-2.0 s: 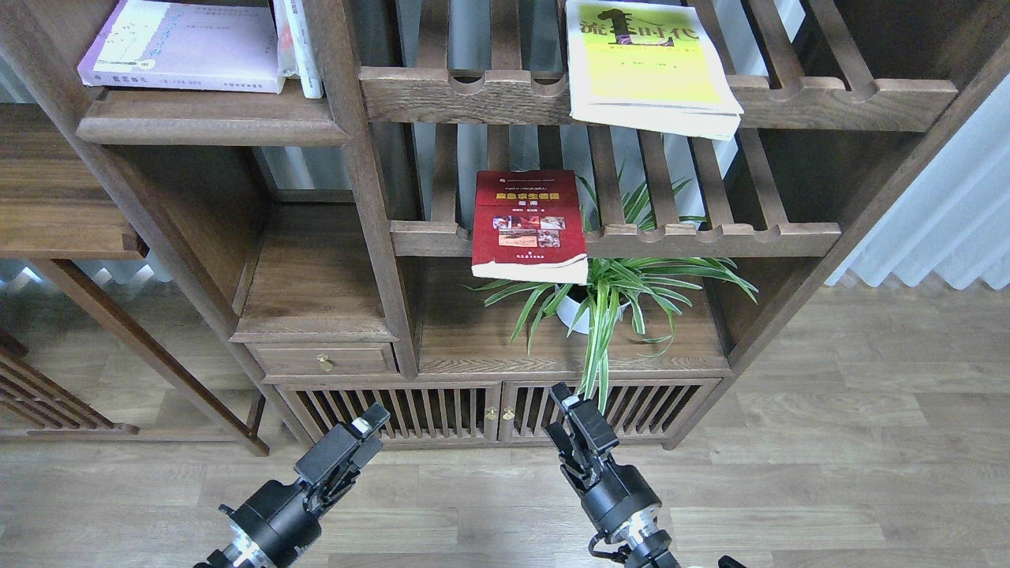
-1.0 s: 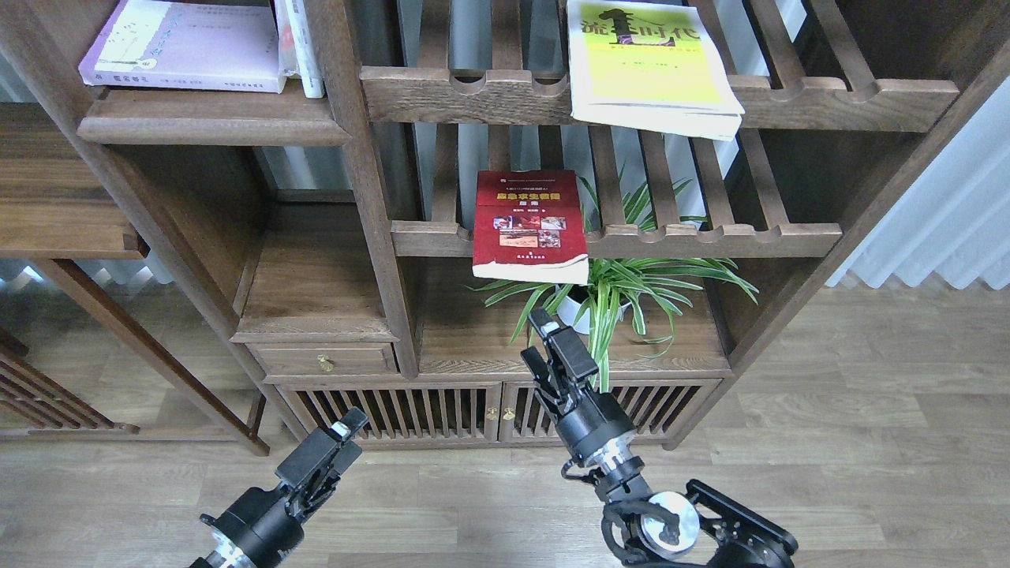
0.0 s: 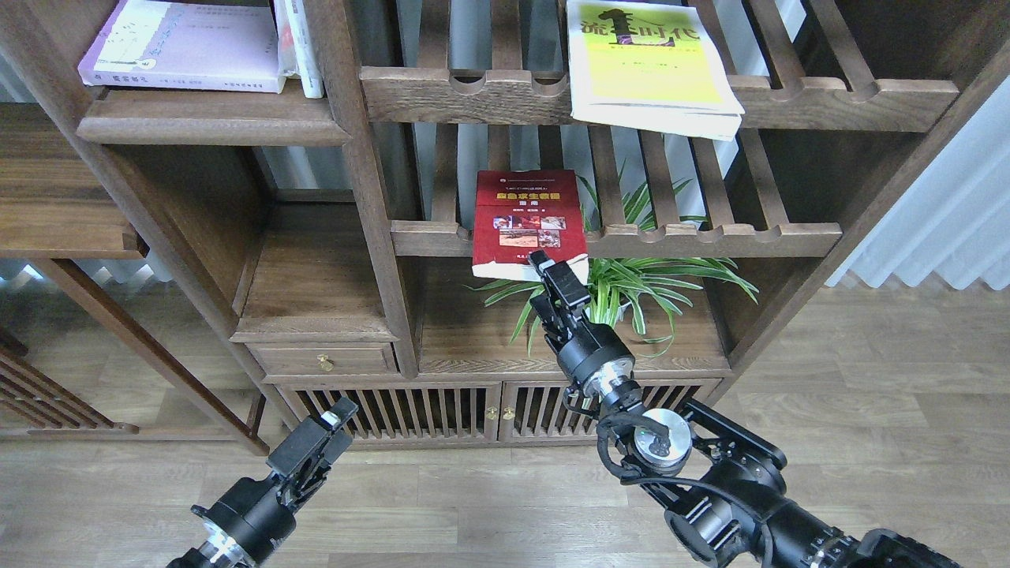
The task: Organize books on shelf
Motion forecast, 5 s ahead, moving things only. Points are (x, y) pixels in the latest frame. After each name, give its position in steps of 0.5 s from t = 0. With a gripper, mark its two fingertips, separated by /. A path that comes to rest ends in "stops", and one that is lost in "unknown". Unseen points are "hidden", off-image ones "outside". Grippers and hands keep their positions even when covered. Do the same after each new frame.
red book: (530, 226) (530, 226) (530, 226) (526, 226) (497, 220) (482, 287) (478, 336) (464, 367) (433, 412) (417, 444) (414, 447)
robot's left gripper: (331, 394)/(386, 439) (330, 393)/(385, 438) (329, 392)/(384, 437) (308, 388)/(364, 431) (305, 392)/(362, 433) (303, 389)/(363, 423) (274, 346)/(336, 364) (291, 353)/(349, 381) (322, 388)/(376, 422) (335, 399)/(388, 437) (374, 403)/(410, 434)
robot's right gripper: (565, 266)/(509, 291) (572, 258)/(517, 280) (563, 254)/(529, 268) (526, 258)/(523, 259) (500, 258)/(498, 259) (489, 325)/(486, 327) (481, 381)/(478, 383) (475, 405)/(472, 407) (448, 450)/(445, 453) (432, 485)/(428, 489) (423, 490)/(420, 493)

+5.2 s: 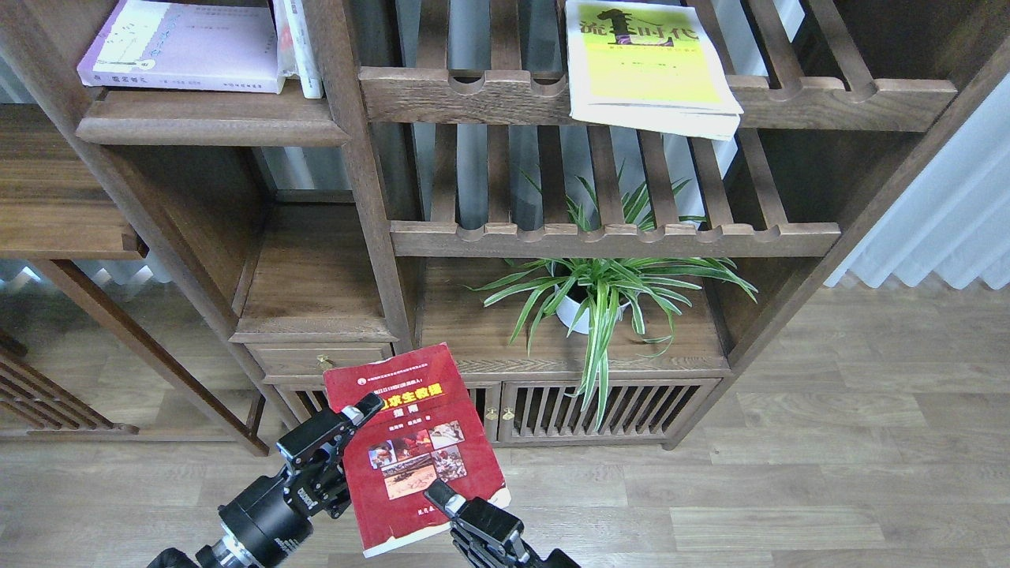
red book: (413, 448) (415, 447) (414, 448) (391, 453) (343, 452) (296, 452) (253, 453) (228, 460) (213, 480) (139, 480) (53, 453)
robot's left gripper: (384, 398)/(411, 422) (401, 411)/(413, 422) (403, 421)/(406, 424) (394, 434)/(397, 437) (347, 434)/(349, 436) (288, 449)/(290, 451) (255, 440)/(257, 441) (214, 459)/(216, 460) (212, 473)/(214, 474) (123, 476)/(125, 476) (14, 437)/(17, 437)
robot's right gripper: (422, 490)/(419, 493) (422, 492)/(419, 496) (424, 495)/(419, 500) (430, 484)/(424, 489) (476, 438)/(431, 478) (494, 415)/(446, 455) (514, 402)/(460, 443) (519, 392)/(461, 435) (535, 371)/(476, 409) (529, 378)/(470, 418) (527, 379)/(468, 420)

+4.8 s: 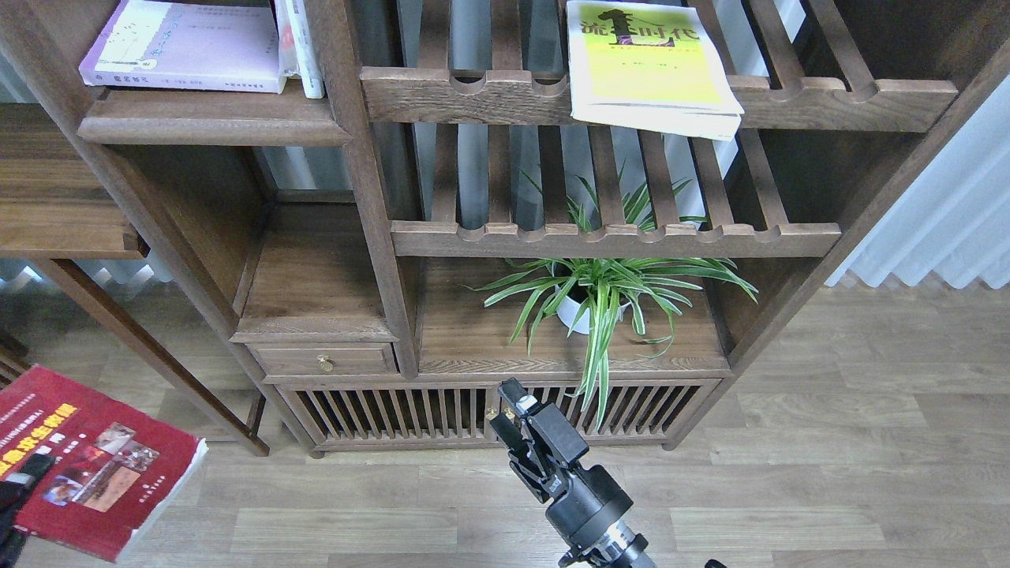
red book: (79, 462) (5, 433) (1, 352) (0, 281) hidden hidden (0, 0) (0, 0) (84, 0) (137, 0) (175, 0)
robot's left gripper: (44, 447)/(47, 447) outside outside outside outside outside outside outside outside outside outside

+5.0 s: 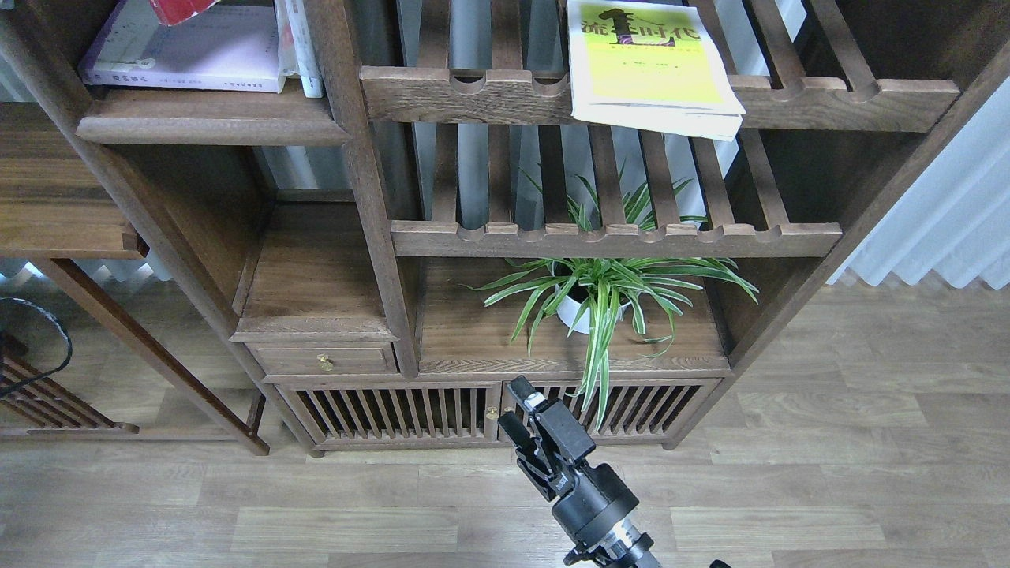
red book: (174, 0) (210, 0) (196, 0) (189, 0) (195, 5) (208, 17) (214, 17) (221, 17) (224, 18) (227, 21) (233, 24)

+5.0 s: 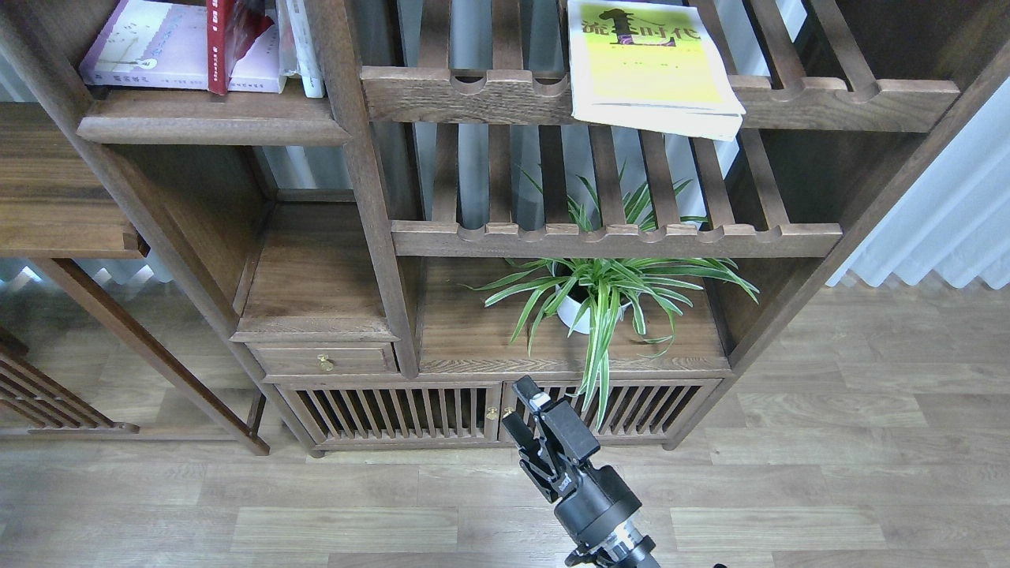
robot's left gripper: outside outside outside (208, 32)/(288, 96) (276, 129)/(342, 179) (298, 232)/(361, 271) (259, 233)/(325, 267) (211, 229)/(282, 259) (210, 227)/(280, 257) (198, 225)/(270, 256) (195, 224)/(268, 255)
robot's right gripper: (541, 379)/(482, 416) (554, 370)/(494, 405) (557, 369)/(497, 402) (559, 368)/(499, 400) (568, 363)/(507, 393) (571, 361)/(511, 391) (566, 308)/(504, 339) (584, 218)/(516, 247) (603, 157)/(531, 184) (653, 103)/(576, 123) (679, 82)/(614, 94)

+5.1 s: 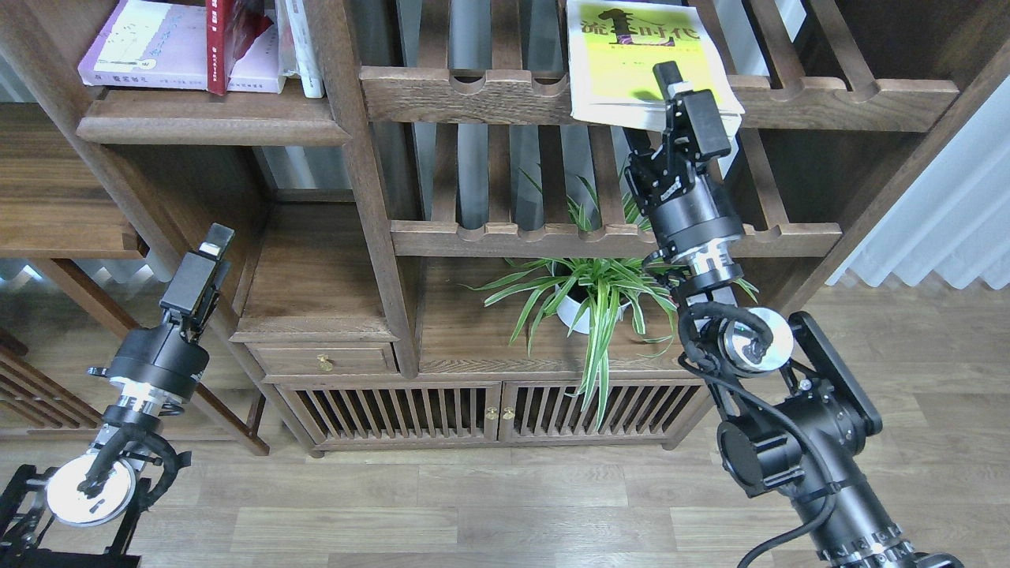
yellow and white book: (650, 66) (645, 65) (639, 75) (593, 183) (534, 331) (500, 355) (488, 364) (477, 371) stops
robot's left gripper: (195, 224)/(268, 255) (188, 223)/(261, 254) (162, 223)/(240, 251) (150, 229)/(229, 247) (199, 270)/(266, 268) (310, 304)/(367, 309) (297, 295)/(349, 317) (255, 220)/(314, 279) (245, 222)/(308, 272) (310, 319)/(371, 354) (373, 294)/(435, 325)
robot's right gripper: (679, 80)/(619, 90) (644, 71)/(641, 72) (639, 88)/(634, 89) (592, 226)/(589, 227) (537, 343)/(534, 345) (502, 373)/(498, 375) (490, 382)/(485, 385) (480, 384)/(475, 388) (482, 382)/(475, 387) (485, 379)/(477, 385) (478, 385)/(470, 391)

